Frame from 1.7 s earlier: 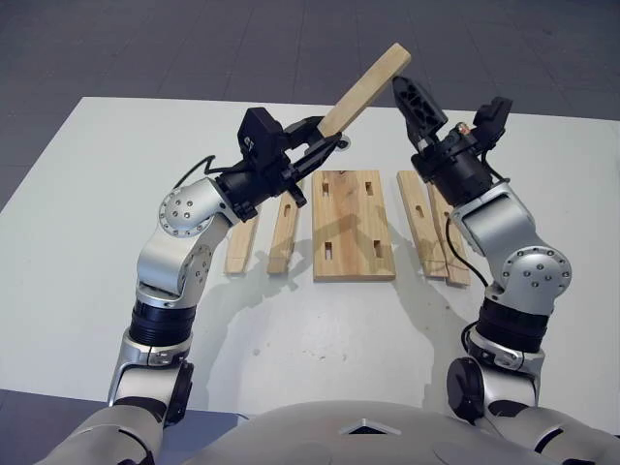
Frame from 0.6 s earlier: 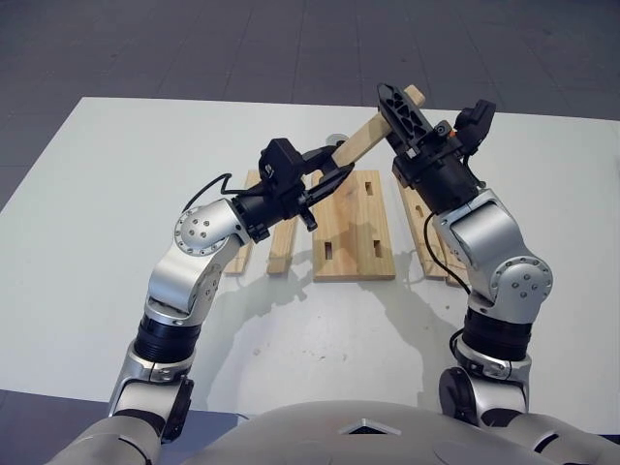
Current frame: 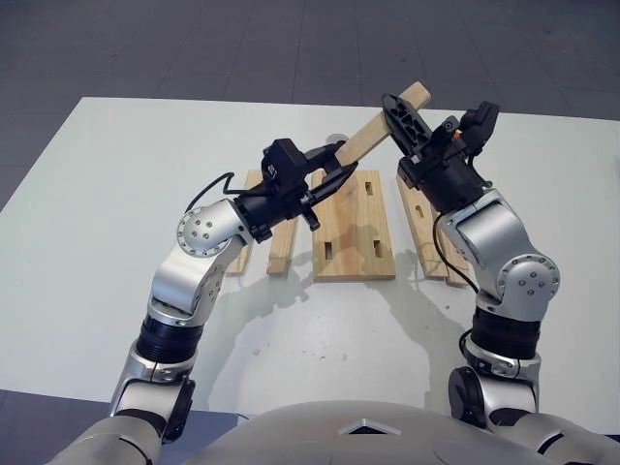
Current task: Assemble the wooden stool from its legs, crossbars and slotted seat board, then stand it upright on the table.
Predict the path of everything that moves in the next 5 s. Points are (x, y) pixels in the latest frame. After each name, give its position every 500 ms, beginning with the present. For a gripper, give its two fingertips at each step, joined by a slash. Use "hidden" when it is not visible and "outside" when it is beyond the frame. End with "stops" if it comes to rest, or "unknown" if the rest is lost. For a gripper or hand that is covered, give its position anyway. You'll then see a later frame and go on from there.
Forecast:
short wooden crossbar with black tip: (379, 129) (428, 156) (477, 183) (442, 185) (445, 183) (443, 186) (448, 199) (445, 198) stops
slotted wooden leg: (421, 224) (421, 224) (421, 224) (421, 224) (421, 224) (423, 225) (427, 233) stops
left gripper: (346, 142)/(358, 163) (277, 133)/(313, 149) (208, 124)/(267, 135) (217, 133)/(274, 144) (221, 134)/(277, 145) (223, 135)/(279, 146) (224, 139)/(279, 151) (226, 142)/(281, 154) (229, 143)/(282, 155) (229, 143)/(284, 154) (233, 145)/(287, 156)
right gripper: (384, 94)/(387, 107) (432, 127)/(439, 136) (480, 160)/(491, 165) (443, 163)/(453, 166) (447, 161)/(457, 165) (441, 165)/(453, 168) (446, 177)/(458, 180) (452, 140)/(475, 143) (460, 85)/(499, 90) (434, 97)/(485, 98) (450, 67)/(500, 78)

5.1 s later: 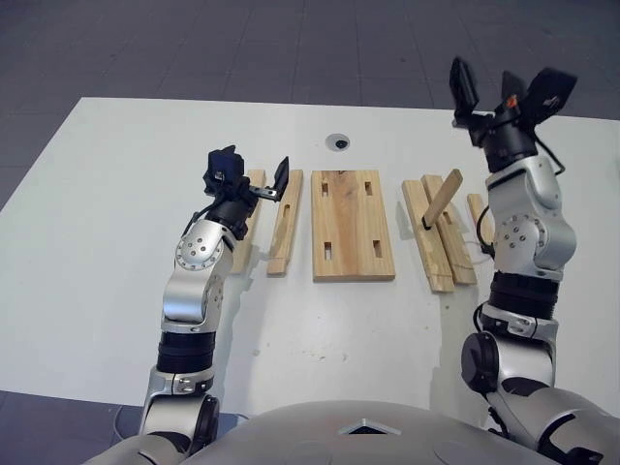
short wooden crossbar with black tip: (442, 200) (417, 209) (392, 217) (377, 223) (377, 223) (372, 214) (361, 192) (349, 169) (339, 144) (330, 150) (329, 158)
slotted wooden leg: (427, 235) (423, 235) (418, 235) (416, 235) (416, 235) (411, 223) (401, 193) (382, 168) (352, 150) (331, 149) (321, 147)
left gripper: (234, 145)/(288, 156) (235, 149)/(288, 160) (235, 153)/(288, 163) (237, 157)/(289, 168) (238, 161)/(290, 173) (234, 157)/(286, 166) (228, 141)/(279, 146) (247, 112)/(288, 104) (304, 62)/(324, 31) (329, 43)/(337, 12) (321, 49)/(330, 28)
right gripper: (456, 57)/(506, 71) (440, 110)/(491, 117) (424, 162)/(477, 163) (408, 212)/(458, 200) (397, 250)/(438, 228) (395, 253)/(428, 240) (396, 224)/(423, 216) (387, 206)/(410, 202) (363, 203)/(385, 199) (350, 209)/(373, 203) (346, 214)/(370, 206)

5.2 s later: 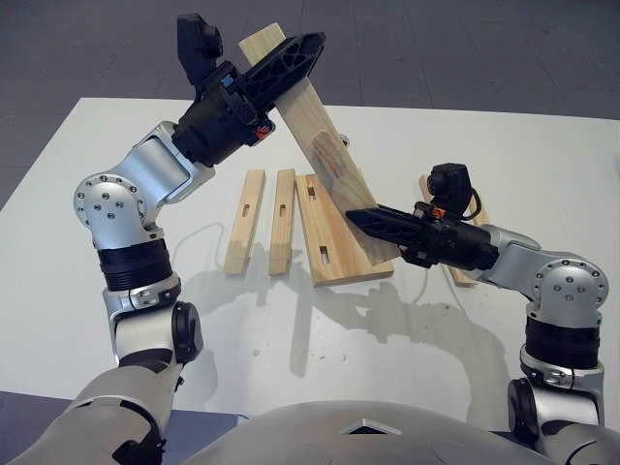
short wooden crossbar with black tip: (331, 157) (339, 123) (290, 145) (314, 201) (290, 190) (289, 203) (298, 206) (300, 201) (300, 201) (299, 201) (303, 204)
slotted wooden seat board: (343, 228) (343, 228) (343, 228) (319, 225) (318, 225) (314, 223) (315, 217) (318, 214) (318, 214) (317, 214) (322, 217)
slotted wooden leg: (319, 144) (306, 127) (236, 141) (264, 188) (241, 181) (237, 188) (244, 183) (248, 176) (247, 176) (246, 176) (251, 178)
slotted wooden leg: (245, 221) (245, 221) (245, 221) (233, 219) (233, 219) (233, 219) (233, 219) (233, 219) (232, 220) stops
slotted wooden leg: (283, 222) (283, 222) (283, 222) (263, 216) (263, 216) (263, 216) (261, 215) (261, 215) (261, 215) (261, 215) (265, 218)
left gripper: (316, 53)/(325, 34) (294, 47)/(306, 25) (204, 74)/(224, 62) (248, 124)/(266, 117) (220, 120)/(236, 116) (221, 134)/(237, 134) (203, 58)/(241, 59) (174, 119)/(222, 121) (192, 199)/(233, 211) (213, 208)/(242, 226) (216, 220)/(234, 234)
right gripper: (345, 213)/(369, 206) (354, 190)/(369, 191) (383, 233)/(424, 219) (350, 268)/(386, 240) (361, 264)/(399, 238) (369, 257)/(409, 233) (373, 249)/(415, 227) (378, 245)/(419, 225) stops

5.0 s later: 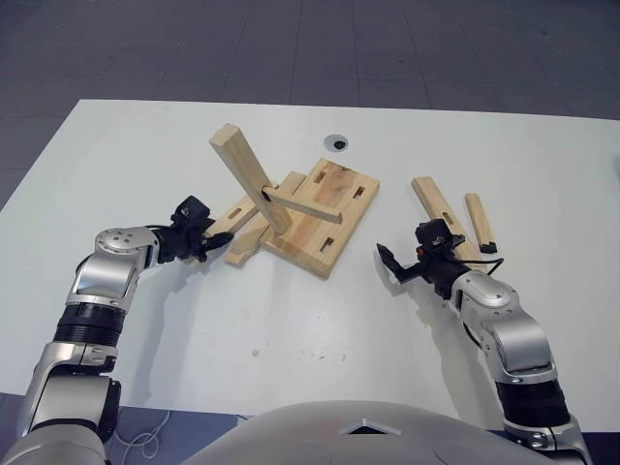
short wooden crossbar with black tip: (303, 204) (303, 204) (303, 204) (303, 204) (303, 204) (303, 204) (303, 204) (364, 222) (377, 226) (377, 226) (379, 220)
slotted wooden seat board: (322, 217) (322, 217) (322, 217) (322, 217) (322, 217) (322, 217) (322, 217) (343, 226) (349, 228) stops
slotted wooden leg: (251, 178) (251, 178) (251, 178) (251, 178) (251, 178) (251, 178) (252, 178) (305, 217) (316, 227) (315, 229) (319, 225)
slotted wooden leg: (229, 221) (179, 10) (315, 10) (353, 22) (364, 41) (391, 45) (483, 64) (516, 98) (518, 121) (507, 128) (505, 129)
left gripper: (216, 220)/(234, 234) (167, 17)/(201, 20) (294, 0)/(330, 37) (311, 26)/(339, 75) (312, 41)/(337, 89) (279, 41)/(314, 87) (199, 128)/(249, 145) (189, 92)/(250, 116) (304, 153)/(328, 219) (325, 205)/(340, 261) (321, 201)/(338, 230)
right gripper: (376, 243)/(418, 224) (415, 60)/(449, 74) (389, 0)/(436, 0) (433, 0)/(461, 0) (443, 0)/(452, 0) (467, 0)/(475, 3) (551, 2)/(547, 20) (565, 40)/(563, 58) (555, 69)/(558, 84) (540, 77)/(545, 91) (536, 78)/(542, 92)

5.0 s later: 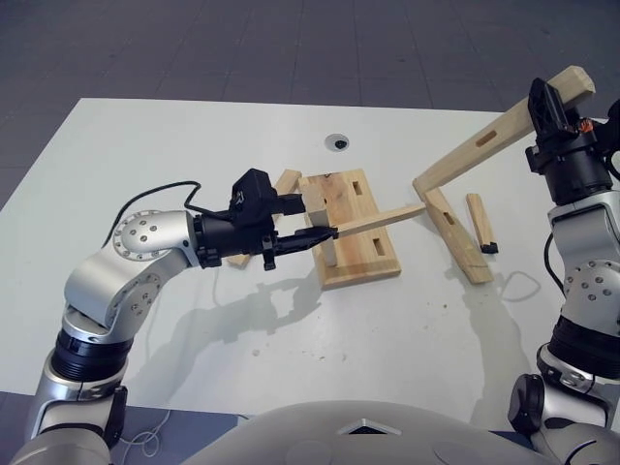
short wooden crossbar with black tip: (379, 220) (384, 197) (387, 191) (387, 189) (386, 189) (385, 189) (383, 190) (381, 191) (379, 194) (375, 197) (373, 197)
slotted wooden seat board: (348, 229) (344, 214) (346, 211) (346, 210) (346, 210) (345, 210) (343, 211) (341, 212) (339, 214) stops
slotted wooden leg: (319, 225) (334, 206) (340, 203) (341, 202) (340, 204) (340, 204) (338, 204) (337, 204) (335, 206) stops
slotted wooden leg: (505, 129) (473, 139) (449, 154) (436, 154) (434, 155) (432, 156) (430, 159) (427, 162) (424, 165) (419, 169) (415, 169)
left gripper: (321, 201)/(338, 230) (329, 188)/(354, 208) (333, 183)/(359, 203) (334, 182)/(360, 201) (334, 184)/(360, 203) (333, 185)/(359, 203) (332, 184)/(358, 203) (331, 183)/(356, 203) (329, 184)/(354, 204) stops
right gripper: (536, 78)/(542, 92) (482, 91)/(502, 97) (445, 116)/(471, 117) (428, 117)/(455, 119) (429, 116)/(456, 117) (429, 115)/(457, 116) (430, 116)/(457, 118) (431, 118)/(457, 121) (426, 123)/(453, 125) (418, 133)/(445, 132) (413, 135)/(439, 133)

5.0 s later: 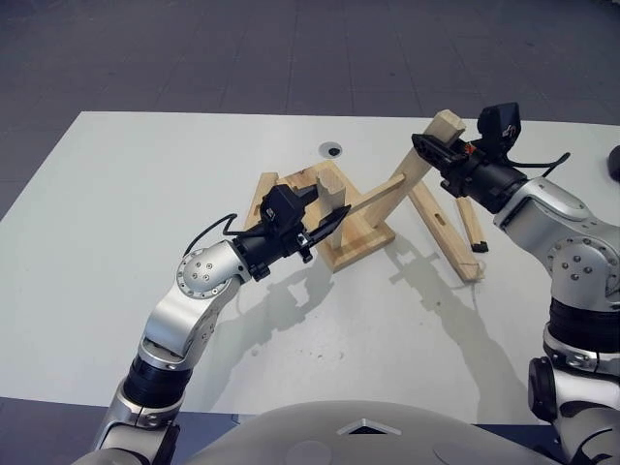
short wooden crossbar with black tip: (373, 197) (370, 197) (366, 195) (354, 188) (351, 188) (351, 188) (353, 189) (349, 190) (345, 188) (349, 184) (349, 184)
slotted wooden seat board: (336, 215) (335, 215) (330, 213) (324, 206) (322, 204) (322, 203) (323, 204) (326, 203) (332, 199) (337, 195) (337, 195)
slotted wooden leg: (331, 207) (329, 207) (327, 202) (313, 196) (307, 194) (305, 194) (306, 195) (300, 193) (294, 183) (297, 174) (296, 174)
slotted wooden leg: (415, 169) (411, 171) (405, 170) (397, 162) (396, 161) (397, 162) (399, 163) (397, 167) (398, 171) stops
left gripper: (325, 187)/(351, 205) (323, 187)/(348, 205) (321, 180)/(346, 201) (309, 176)/(343, 198) (278, 75)/(333, 85) (295, 27)/(363, 45) (351, 69)/(416, 114) (320, 43)/(386, 71) (283, 20)/(347, 18) (280, 30)/(344, 26) (260, 0)/(331, 0)
right gripper: (413, 135)/(439, 133) (407, 140)/(433, 137) (403, 139)/(429, 136) (388, 135)/(415, 132) (436, 58)/(475, 56) (439, 1)/(486, 10) (396, 6)/(430, 23) (427, 7)/(460, 12) (419, 13)/(460, 17) (399, 21)/(428, 28) (450, 0)/(494, 0)

